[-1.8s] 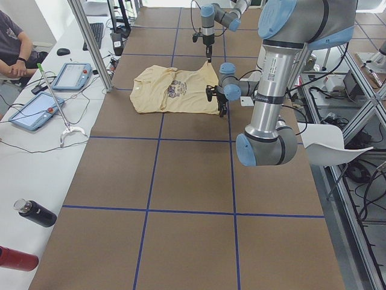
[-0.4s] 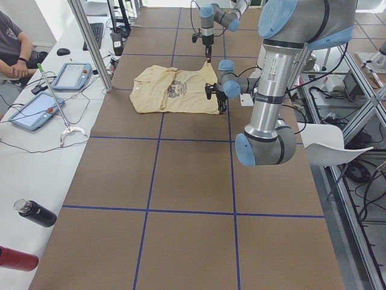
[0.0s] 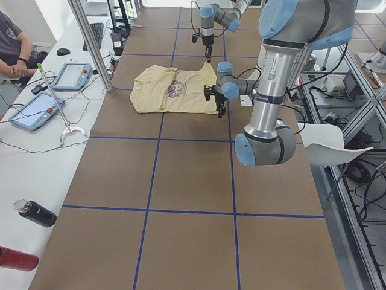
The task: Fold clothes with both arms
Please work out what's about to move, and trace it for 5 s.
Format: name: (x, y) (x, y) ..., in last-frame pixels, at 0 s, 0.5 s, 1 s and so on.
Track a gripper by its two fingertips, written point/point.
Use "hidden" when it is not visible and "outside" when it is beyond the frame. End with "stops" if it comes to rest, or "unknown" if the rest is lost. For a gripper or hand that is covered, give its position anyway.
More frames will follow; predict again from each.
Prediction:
pale yellow T-shirt: (175, 91) (175, 91) (175, 90) (177, 90) (183, 89) (189, 89) (182, 89) (176, 89) (171, 89) (170, 91) (169, 92)
robot's left gripper: (220, 117)/(218, 111) (219, 116)/(218, 112) (219, 112)/(218, 112) (218, 106)/(218, 106) (223, 100)/(223, 100) (237, 98)/(237, 98) (225, 92)/(225, 92) (197, 88)/(196, 88) (171, 92)/(171, 92) (154, 103)/(154, 103) (155, 101)/(155, 101)
robot's right gripper: (209, 63)/(209, 63) (209, 63)/(209, 63) (209, 63)/(209, 63) (209, 62)/(209, 62) (215, 60)/(215, 60) (229, 60)/(229, 60) (213, 56)/(213, 56) (189, 49)/(189, 49) (169, 49)/(169, 49) (158, 59)/(158, 59) (158, 67)/(158, 67)

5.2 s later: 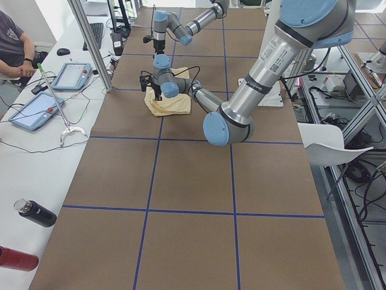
robot's left gripper: (157, 100)/(157, 100) (154, 103)/(154, 103) (148, 108)/(148, 108) (147, 108)/(147, 108) (147, 105)/(147, 104) (148, 107)/(146, 98) (149, 104)/(147, 92) (151, 103)/(150, 90) stops
robot's right gripper: (159, 68)/(159, 68) (156, 67)/(156, 67) (155, 65)/(156, 65) (155, 65)/(155, 65) (155, 65)/(155, 65) (153, 66)/(157, 63) (157, 64)/(162, 60) (173, 65)/(178, 61) (181, 70)/(186, 66) (184, 73)/(188, 69) (184, 74)/(187, 71)

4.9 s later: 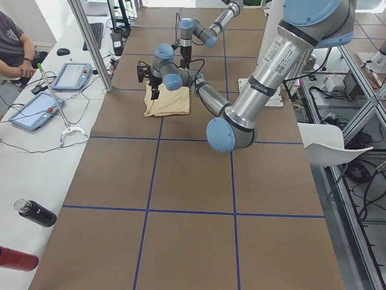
pale yellow T-shirt: (168, 93) (168, 93) (169, 92) (172, 88) (175, 85) (181, 82) (191, 79) (202, 76) (211, 74) (215, 74) (215, 75)
robot's left gripper: (152, 100)/(151, 87) (152, 100)/(151, 87) (153, 101)/(152, 88) (153, 100)/(152, 87) (153, 101)/(152, 88) (153, 101)/(152, 88) (154, 102)/(152, 89) (153, 104)/(152, 92) (154, 104)/(152, 92) (155, 105)/(153, 92) (165, 96)/(164, 83)
robot's right gripper: (184, 74)/(187, 71) (183, 73)/(186, 71) (183, 72)/(184, 71) (183, 69)/(183, 69) (187, 63)/(187, 63) (198, 61)/(198, 61) (215, 64)/(216, 64) (232, 66)/(232, 66) (241, 65)/(241, 64) (242, 63)/(243, 62) (227, 60)/(231, 55)

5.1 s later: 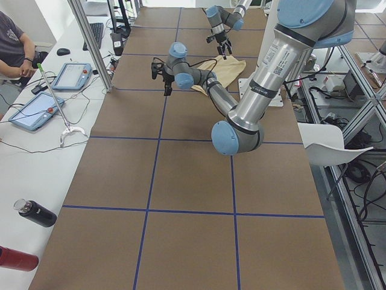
robot's left gripper: (168, 94)/(167, 81) (193, 87)/(191, 73) (203, 92)/(200, 79) (203, 97)/(200, 85) (205, 97)/(202, 85) (205, 96)/(202, 84) (209, 97)/(205, 85) (211, 98)/(208, 87) stops
robot's right gripper: (224, 59)/(229, 54) (203, 50)/(209, 48) (197, 50)/(203, 49) (195, 51)/(202, 49) stops

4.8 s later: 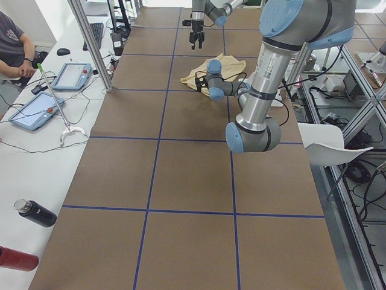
pale yellow T-shirt: (215, 75) (215, 75) (215, 74) (213, 75) (209, 77) (204, 79) (198, 82) (191, 84) (188, 86) (186, 87) (184, 88)
robot's left gripper: (211, 98)/(209, 89) (211, 98)/(209, 89) (211, 94)/(210, 91) (211, 91)/(211, 91) (200, 92)/(200, 92) (185, 91)/(185, 91) (169, 92)/(169, 91) (159, 90)/(159, 90) (153, 88)/(153, 88) (152, 92)/(151, 84) (155, 98)/(155, 85)

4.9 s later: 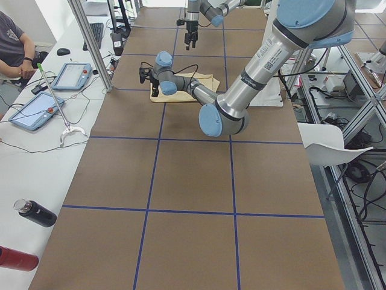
robot's left gripper: (154, 97)/(153, 85) (162, 102)/(162, 89) (163, 104)/(164, 91) (164, 104)/(164, 91) (164, 104)/(164, 91) (164, 104)/(164, 91) (164, 103)/(165, 90) (164, 102)/(165, 89) stops
robot's right gripper: (188, 52)/(193, 50) (195, 66)/(197, 59) (204, 74)/(203, 65) (209, 76)/(207, 67) (209, 78)/(207, 69) (210, 79)/(207, 70) (209, 79)/(207, 69) (207, 77)/(204, 67) (206, 75)/(204, 66) (207, 76)/(204, 67) (208, 78)/(205, 70)

